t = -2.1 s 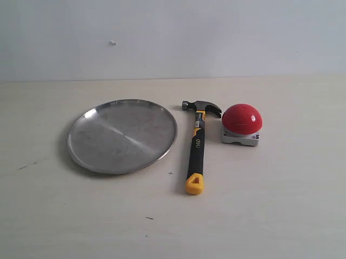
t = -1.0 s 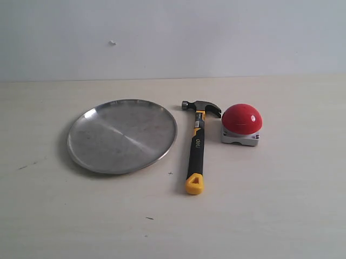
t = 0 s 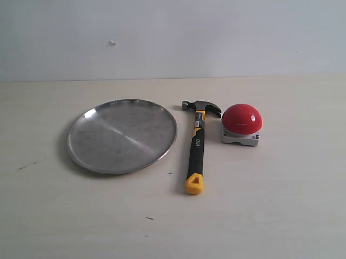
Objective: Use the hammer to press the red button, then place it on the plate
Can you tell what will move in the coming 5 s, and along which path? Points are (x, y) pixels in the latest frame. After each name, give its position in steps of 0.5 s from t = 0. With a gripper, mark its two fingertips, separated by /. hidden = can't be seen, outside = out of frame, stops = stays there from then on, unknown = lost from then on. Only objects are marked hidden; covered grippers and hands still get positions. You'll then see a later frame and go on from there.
robot's left gripper: outside (121, 86)/(146, 88) (164, 84)/(187, 85) (173, 110)/(197, 111) (174, 116)/(198, 117) (172, 115)/(200, 117) (186, 128)/(213, 131) (184, 140)/(210, 144) (187, 137)/(212, 140) (188, 137)/(213, 140) (191, 138)/(208, 140)

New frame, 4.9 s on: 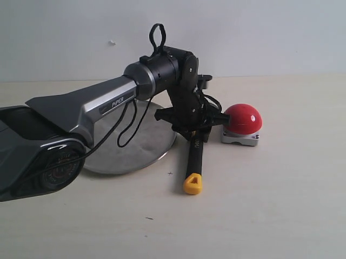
robot's left gripper: (190, 138)/(208, 140) (194, 139)/(211, 141) (197, 141)/(212, 141) (195, 143)/(210, 142) (193, 146)/(209, 145) (193, 146)/(209, 145) (193, 148)/(209, 147) (190, 148)/(213, 147) (185, 140)/(208, 141) (186, 127)/(208, 127) (186, 130)/(207, 130)

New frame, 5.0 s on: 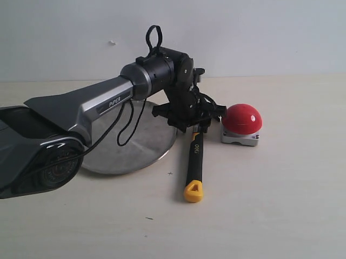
black and yellow claw hammer: (196, 150) (194, 150) (192, 150) (191, 150) (184, 148) (187, 144) (189, 128) (189, 147) (190, 152) stops
robot's left gripper: (186, 130)/(207, 130) (184, 131)/(206, 132) (182, 131)/(204, 134) (183, 131)/(204, 136) (187, 133)/(200, 135) (188, 129)/(201, 131) (191, 119)/(204, 120) (190, 131)/(204, 132) (192, 138)/(205, 139) (190, 139)/(207, 140) (191, 132)/(213, 133)

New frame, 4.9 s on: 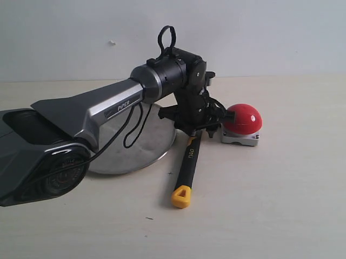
black and yellow claw hammer: (191, 154) (189, 153) (188, 153) (190, 149) (192, 140) (198, 130) (203, 120) (200, 115) (195, 117) (187, 122) (179, 128)
robot's left gripper: (192, 134)/(213, 136) (188, 126)/(209, 128) (192, 131)/(205, 132) (194, 129)/(206, 129) (196, 116)/(209, 116) (207, 97)/(221, 97) (213, 90)/(228, 90) (209, 82)/(223, 85) (206, 85)/(220, 89) (209, 94)/(224, 98) (202, 84)/(218, 87)

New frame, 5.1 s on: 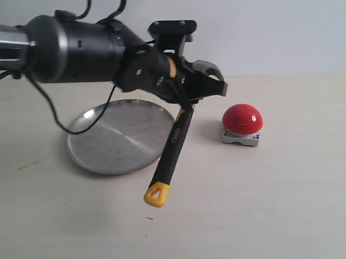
black and yellow claw hammer: (177, 129) (162, 132) (183, 127) (174, 125) (171, 125) (171, 124) (166, 117) (159, 109) (159, 114) (163, 108) (164, 104)
robot's left gripper: (191, 92)/(206, 94) (166, 83)/(181, 80) (172, 66)/(183, 56) (162, 47)/(166, 32) (149, 62)/(153, 49) (149, 62)/(153, 49) (142, 60)/(146, 45) (133, 57)/(136, 42) (134, 62)/(138, 47) stops
robot's right gripper: outside outside outside outside outside (331, 96)/outside (227, 140)/(248, 120) (159, 167)/(185, 137) (155, 162)/(181, 135) (164, 157)/(176, 145) (165, 152)/(177, 141)

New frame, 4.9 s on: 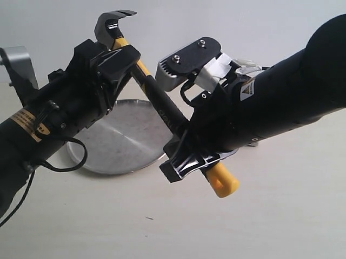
black and yellow claw hammer: (164, 106) (167, 94) (171, 103) (222, 74) (272, 97) (293, 119) (300, 127) (307, 133) (303, 103) (293, 123) (290, 130)
robot's left gripper: (134, 63)/(138, 49) (137, 55)/(141, 35) (142, 71)/(153, 43) (151, 69)/(164, 44) (96, 98)/(96, 98) (38, 138)/(38, 138) (4, 130)/(5, 130) outside outside outside outside
robot's right gripper: (164, 155)/(176, 143) (169, 139)/(181, 129) (172, 137)/(184, 127) (208, 112)/(222, 105) (271, 122)/(286, 118) (303, 149)/(319, 147) (338, 153)/outside (296, 165)/(309, 164) (283, 152)/(296, 151) (287, 122)/(300, 121) (283, 133)/(295, 132)

